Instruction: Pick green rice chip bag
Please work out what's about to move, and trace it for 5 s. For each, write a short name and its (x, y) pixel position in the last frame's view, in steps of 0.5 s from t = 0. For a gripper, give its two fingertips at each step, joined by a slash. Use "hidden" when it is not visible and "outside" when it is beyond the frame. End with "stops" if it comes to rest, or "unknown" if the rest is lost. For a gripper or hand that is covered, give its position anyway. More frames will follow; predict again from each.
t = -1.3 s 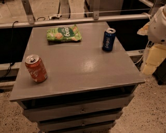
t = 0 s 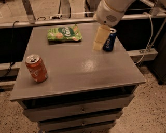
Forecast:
green rice chip bag: (64, 34) (64, 34) (64, 34) (64, 34) (64, 34) (64, 34) (64, 34) (64, 34) (62, 35) (62, 33) (61, 30)
robot gripper: (96, 52)/(94, 18) (86, 46)/(86, 17) (75, 41)/(78, 16) (73, 38)/(78, 19) (71, 36)/(75, 22) (68, 39)/(72, 24) (64, 41)/(69, 27) (62, 43)/(66, 29) (60, 41)/(63, 33) (62, 35)/(63, 30) (62, 29)/(63, 25)

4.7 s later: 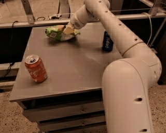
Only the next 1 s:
green rice chip bag: (63, 33) (61, 27) (59, 21)
robot gripper: (62, 33)/(64, 29) (61, 27)/(63, 23) (60, 20)/(61, 17)

